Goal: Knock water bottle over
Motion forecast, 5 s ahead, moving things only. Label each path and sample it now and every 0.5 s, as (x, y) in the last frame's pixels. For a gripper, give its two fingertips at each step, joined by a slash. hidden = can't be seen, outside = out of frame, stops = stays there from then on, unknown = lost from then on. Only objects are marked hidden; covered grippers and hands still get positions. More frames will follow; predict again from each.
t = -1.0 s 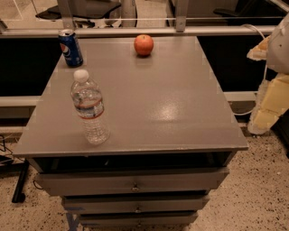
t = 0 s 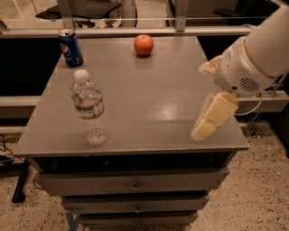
clear plastic water bottle: (90, 109) (90, 109) (90, 109) (90, 109) (90, 109) (88, 111) (79, 115) (82, 109) (91, 91) (112, 77) (138, 68)
robot gripper with yellow fingers: (195, 136)/(200, 69) (152, 135)/(162, 73) (126, 132)/(140, 72) (121, 133)/(136, 74) (97, 136)/(115, 76) (74, 135)/(93, 82) (60, 128)/(78, 94) (67, 118)/(78, 91) (79, 97)/(88, 74) (104, 84)/(106, 64) (130, 76)/(129, 56)

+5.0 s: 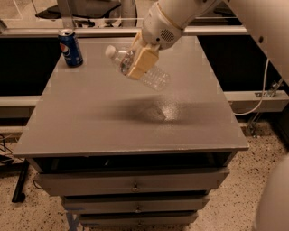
clear plastic water bottle: (138, 68) (144, 74) (150, 80) (147, 86) (145, 85) (146, 91) (144, 101) (143, 106) stops
robot gripper with yellow fingers: (130, 76)/(129, 56) (137, 84)/(133, 63) (144, 92)/(138, 70) (142, 97)/(135, 75) (140, 97)/(134, 76) (145, 105)/(133, 73) (152, 116)/(131, 72) (156, 122)/(131, 76) (158, 127)/(133, 81) (162, 121)/(139, 74) (174, 101)/(156, 55)

